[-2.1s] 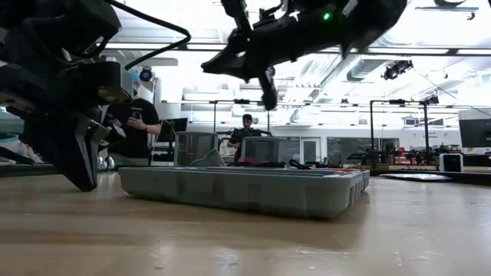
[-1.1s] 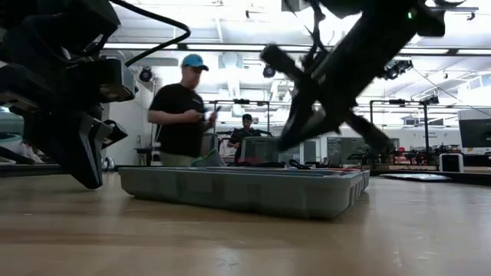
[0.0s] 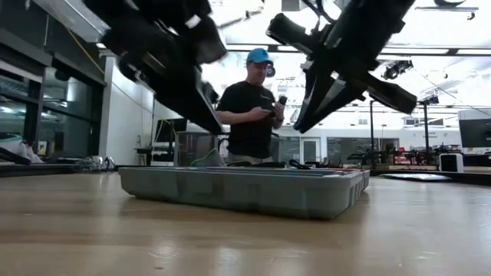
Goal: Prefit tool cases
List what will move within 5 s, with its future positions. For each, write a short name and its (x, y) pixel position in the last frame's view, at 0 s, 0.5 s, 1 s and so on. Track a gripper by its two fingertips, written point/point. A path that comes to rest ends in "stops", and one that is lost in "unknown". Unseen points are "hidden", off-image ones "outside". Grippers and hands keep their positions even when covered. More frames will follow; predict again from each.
grey plastic tool case: (245, 189) (252, 189) (238, 189) (232, 189) (232, 189) (267, 188) (290, 187) (290, 187) (290, 187) (290, 187) (288, 182)
robot's left gripper: (219, 132)/(219, 132) (229, 176)/(229, 176) (214, 120)/(214, 120) (154, 123)/(154, 123) (134, 186)/(134, 186) (177, 189)/(177, 189) (192, 124)/(192, 124) (207, 139)/(207, 139) (222, 170)/(226, 161) (229, 170)/(231, 167) (232, 147)/(232, 147)
robot's right gripper: (300, 131)/(300, 131) (320, 167)/(320, 167) (312, 91)/(312, 91) (420, 116)/(420, 116) (391, 200)/(391, 200) (324, 185)/(324, 185) (341, 118)/(341, 118) (365, 101)/(365, 101) (382, 116)/(382, 116) (380, 115)/(380, 115) (409, 121)/(409, 121)

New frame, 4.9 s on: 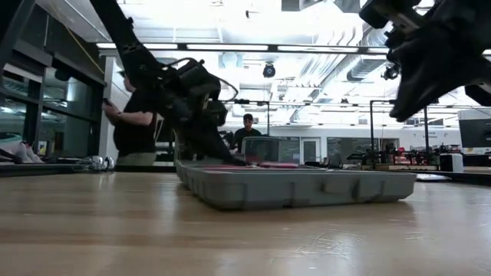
grey plastic tool case: (288, 185) (290, 172) (259, 147) (230, 156) (219, 168) (220, 166) (233, 167) (266, 169) (271, 168) (267, 168) (263, 168)
robot's left gripper: (230, 158)/(230, 157) (237, 120)/(237, 120) (247, 75)/(247, 75) (219, 91)/(219, 90) (216, 122)/(215, 122) (168, 109)/(168, 109) (147, 167)/(147, 167) (174, 180)/(174, 180) (165, 123)/(165, 123) (157, 95)/(157, 95) (172, 65)/(172, 65)
robot's right gripper: (396, 120)/(396, 120) (426, 157)/(426, 157) (382, 196)/(382, 196) (350, 194)/(350, 194) (369, 157)/(369, 157) (302, 100)/(302, 100) (290, 143)/(290, 143) (293, 141)/(293, 141) (230, 38)/(230, 38) (205, 93)/(205, 93) (245, 15)/(245, 15)

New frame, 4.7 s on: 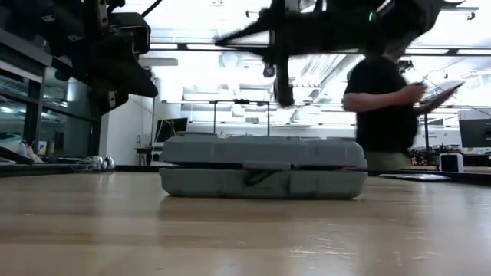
robot's left gripper: (157, 95)/(157, 95) (188, 2)/(188, 2) (149, 2)/(149, 2) (126, 35)/(126, 35) (122, 82)/(122, 82) (124, 84)/(124, 84) (121, 85)/(121, 85) (113, 92)/(113, 92) (122, 94)/(122, 94) stops
robot's right gripper: (214, 49)/(214, 49) outside outside (361, 20)/(361, 20) (375, 58)/(375, 58) (384, 63)/(384, 63) (377, 58)/(377, 58) (376, 60)/(376, 60) (376, 71)/(376, 71) stops

